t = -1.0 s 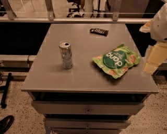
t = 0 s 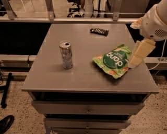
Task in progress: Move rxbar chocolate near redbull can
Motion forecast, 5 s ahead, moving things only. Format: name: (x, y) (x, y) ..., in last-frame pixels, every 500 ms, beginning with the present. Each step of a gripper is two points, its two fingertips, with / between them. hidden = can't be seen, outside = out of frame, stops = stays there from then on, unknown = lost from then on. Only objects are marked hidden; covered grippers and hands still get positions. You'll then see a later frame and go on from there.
black rxbar chocolate bar: (99, 32) (99, 32) (99, 32) (99, 32) (99, 32) (99, 32) (99, 32) (98, 32) (96, 32) (93, 33) (91, 34)
robot gripper: (130, 66)/(130, 26) (121, 58)/(124, 21) (112, 49)/(118, 16) (103, 45)/(112, 16) (95, 41)/(106, 17) (93, 40)/(105, 21) (92, 40)/(103, 25) (92, 38)/(100, 29) (96, 34)/(97, 32) (93, 33)/(94, 31) (91, 33)/(92, 31)

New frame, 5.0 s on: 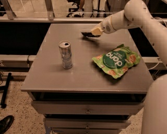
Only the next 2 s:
black rxbar chocolate bar: (91, 34) (83, 43) (78, 53) (76, 59) (75, 64)
silver redbull can: (66, 55) (66, 55) (66, 55) (65, 56) (62, 59)
robot gripper: (91, 33)/(92, 31) (84, 40)/(85, 38) (78, 51)/(78, 49) (74, 56)/(75, 53) (72, 60)/(74, 53)

